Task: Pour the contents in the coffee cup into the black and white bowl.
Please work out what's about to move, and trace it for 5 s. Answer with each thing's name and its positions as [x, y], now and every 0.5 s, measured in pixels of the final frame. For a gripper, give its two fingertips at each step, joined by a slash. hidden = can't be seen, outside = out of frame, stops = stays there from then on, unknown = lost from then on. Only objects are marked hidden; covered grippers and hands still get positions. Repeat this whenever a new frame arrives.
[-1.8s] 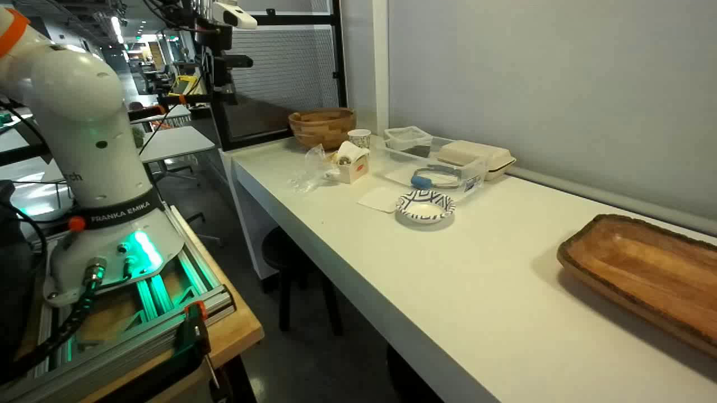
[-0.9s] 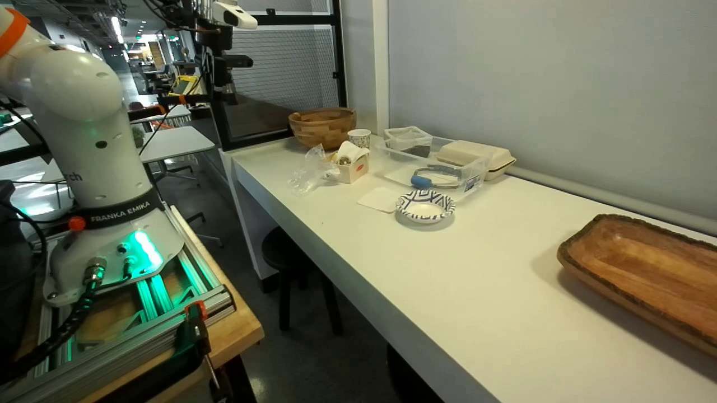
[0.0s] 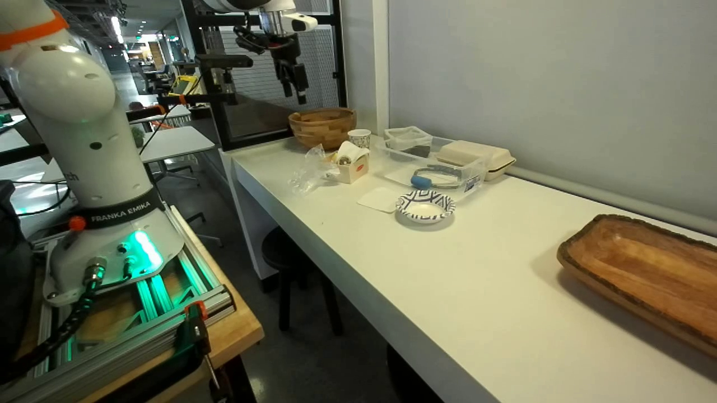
patterned paper coffee cup: [360, 144] [360, 144] [360, 144] [360, 144] [360, 144] [360, 144] [360, 144] [360, 144] [362, 136] [366, 126] [360, 111]
gripper: [304, 104]/[291, 97] [334, 105]/[326, 98] [340, 109]/[333, 101] [344, 109]/[336, 101] [364, 119]/[353, 111] [364, 126]/[353, 120] [362, 129]/[352, 124] [362, 135]/[355, 131] [358, 135]/[357, 134] [365, 124]/[365, 124] [360, 97]/[360, 96]

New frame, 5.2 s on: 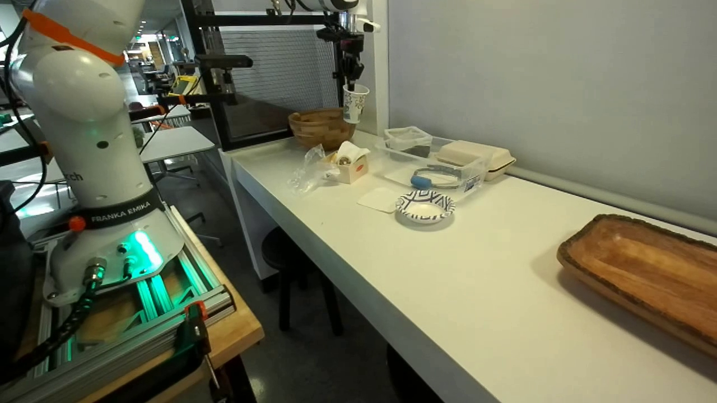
patterned paper coffee cup: [354, 104] [345, 116] [361, 143] [357, 139] [353, 134] [348, 128] [348, 126] [352, 125] [358, 120] [374, 122] [384, 122]
gripper: [352, 91]/[351, 91] [341, 100]/[340, 100] [358, 128]/[357, 128] [355, 123]/[354, 122] [351, 119]/[350, 118] [345, 109]/[344, 108] [346, 109]/[345, 108] [351, 110]/[350, 109] [361, 106]/[361, 105] [379, 110]/[379, 108] [391, 116]/[391, 114]

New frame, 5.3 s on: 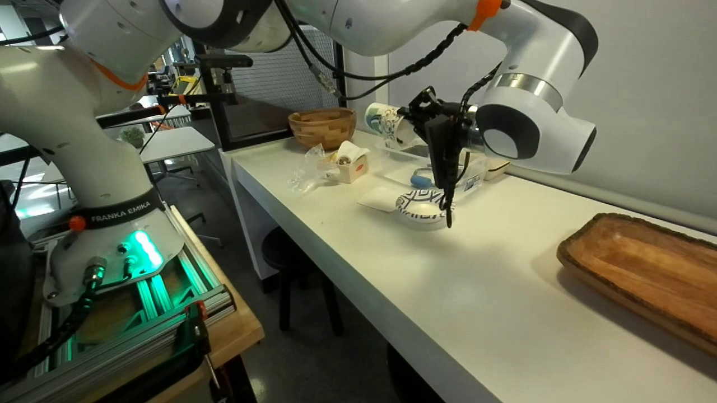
patterned paper coffee cup: [391, 122] [394, 126] [396, 129] [396, 129] [396, 129] [399, 130] [402, 127] [406, 117] [409, 107] [398, 107] [388, 110]
gripper: [399, 116]/[399, 114] [407, 119]/[407, 117] [404, 120]/[404, 119] [401, 118]/[401, 117] [398, 119]/[397, 117] [405, 121]/[404, 119] [407, 122]/[407, 121] [421, 103]/[421, 102] [417, 92]/[416, 91] [399, 92]/[398, 91] [380, 96]/[380, 95]

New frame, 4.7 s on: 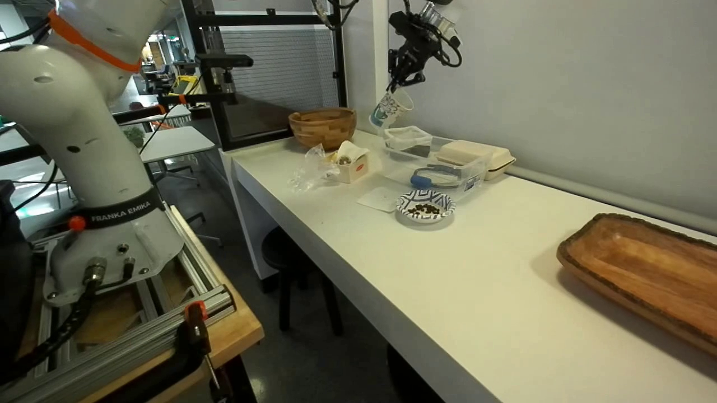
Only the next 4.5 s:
patterned paper coffee cup: [390, 109] [387, 112] [384, 114] [382, 114] [385, 114] [386, 112] [380, 114] [377, 121] [376, 131] [370, 137]
gripper: [390, 94]/[389, 94] [381, 96]/[380, 96] [381, 99]/[380, 98] [377, 102]/[376, 102] [377, 105]/[376, 105] [373, 98]/[372, 98] [368, 99]/[367, 99] [367, 108]/[367, 108] [368, 121]/[367, 121] [366, 128]/[363, 128]

